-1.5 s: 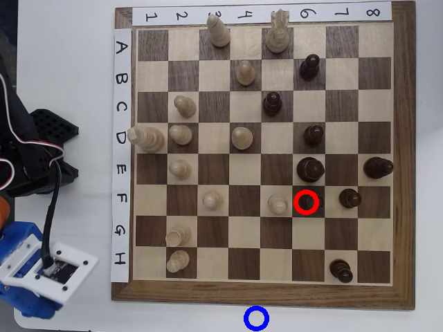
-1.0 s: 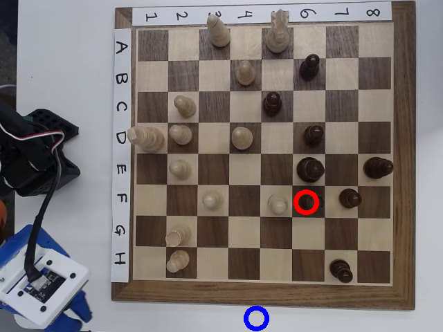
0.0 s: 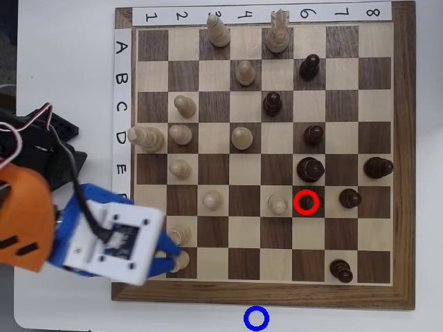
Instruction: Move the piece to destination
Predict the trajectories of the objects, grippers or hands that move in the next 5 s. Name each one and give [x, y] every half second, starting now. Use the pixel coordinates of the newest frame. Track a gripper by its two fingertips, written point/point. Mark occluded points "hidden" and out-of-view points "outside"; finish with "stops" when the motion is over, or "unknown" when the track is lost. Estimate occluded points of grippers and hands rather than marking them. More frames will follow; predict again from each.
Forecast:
gripper: [179, 257]/[179, 257] [247, 223]/[245, 229] [274, 211]/[273, 215] [274, 205]/[272, 210] [295, 201]/[290, 215] [323, 207]/[316, 223] [330, 203]/[323, 222] [331, 192]/[324, 213] [326, 191]/[319, 211] [330, 191]/[323, 211] [330, 191]/[324, 209]

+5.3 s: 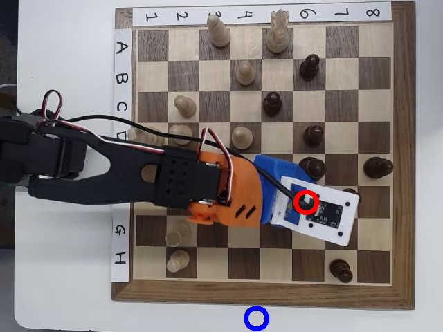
dark brown chess rook: hidden hidden hidden hidden hidden [319, 230] [314, 258] [297, 285] [277, 314] [267, 331] [264, 329]
gripper: [325, 191]/[319, 208] [326, 202]/[320, 217] [325, 202]/[322, 210] [330, 204]/[327, 212] [329, 214]/[325, 223] [331, 229]/[327, 238] [327, 254]/[322, 264] [306, 280]/[300, 290] [285, 311]/[279, 320] outside outside

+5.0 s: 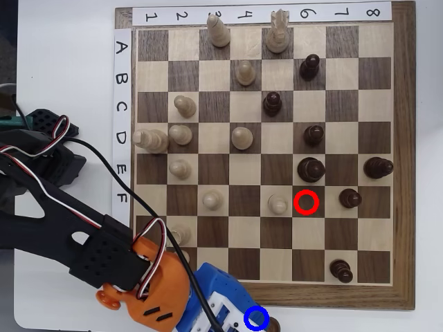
dark brown chess rook: [264, 329] hidden [256, 322] stops
gripper: outside [265, 323]/[260, 331] [263, 320]/[258, 328] [261, 320]/[257, 328] [264, 324]/[259, 331] [268, 329]/outside outside outside outside [30, 319]/[30, 320] [38, 293]/[38, 293]

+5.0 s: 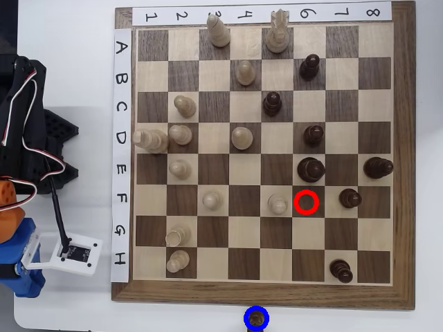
gripper: [38, 293]/[38, 293] [39, 281]/[39, 281] [43, 268]/[43, 268] stops

